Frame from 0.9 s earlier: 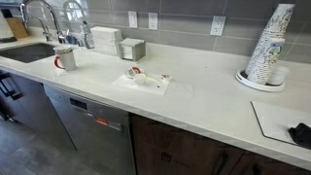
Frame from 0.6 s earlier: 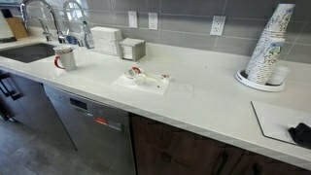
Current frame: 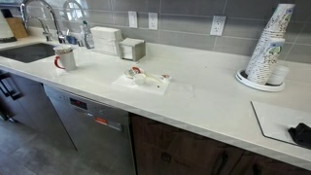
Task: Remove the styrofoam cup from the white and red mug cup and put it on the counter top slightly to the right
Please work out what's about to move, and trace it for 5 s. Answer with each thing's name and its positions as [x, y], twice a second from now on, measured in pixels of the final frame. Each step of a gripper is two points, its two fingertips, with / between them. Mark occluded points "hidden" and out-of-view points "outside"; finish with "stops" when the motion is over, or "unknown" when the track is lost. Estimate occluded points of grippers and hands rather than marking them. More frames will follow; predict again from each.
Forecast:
patterned disposable cup: [65, 57] [65, 57] [65, 57] [65, 57] [65, 57] [65, 57] [65, 57] [65, 57] [65, 57] [65, 55] [63, 50]
gripper: outside [15, 8]/[4, 4] [31, 18]/[24, 13] [36, 24]/[29, 19] [39, 24]/[31, 19] [65, 36]/[51, 33] [74, 42]/[59, 38] [77, 46]/[62, 43] [75, 49]/[67, 47] [72, 49]/[71, 49] [69, 44]/[69, 44]

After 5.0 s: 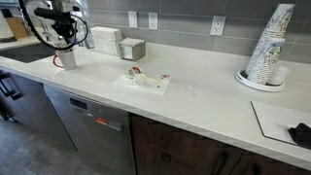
patterned disposable cup: [63, 50] [58, 39] [62, 27] [80, 33] [99, 47] [103, 50] [114, 51] [120, 55] [124, 58] stops
gripper: [69, 44]/[69, 44] [64, 31]/[64, 31] [67, 18]/[67, 17] [85, 31]/[84, 30] [102, 43]/[102, 43] [105, 46]/[105, 45] [115, 46]/[115, 46] [122, 51]/[122, 51] [126, 54]/[125, 53] [126, 55]/[126, 52] [116, 49]/[112, 43]

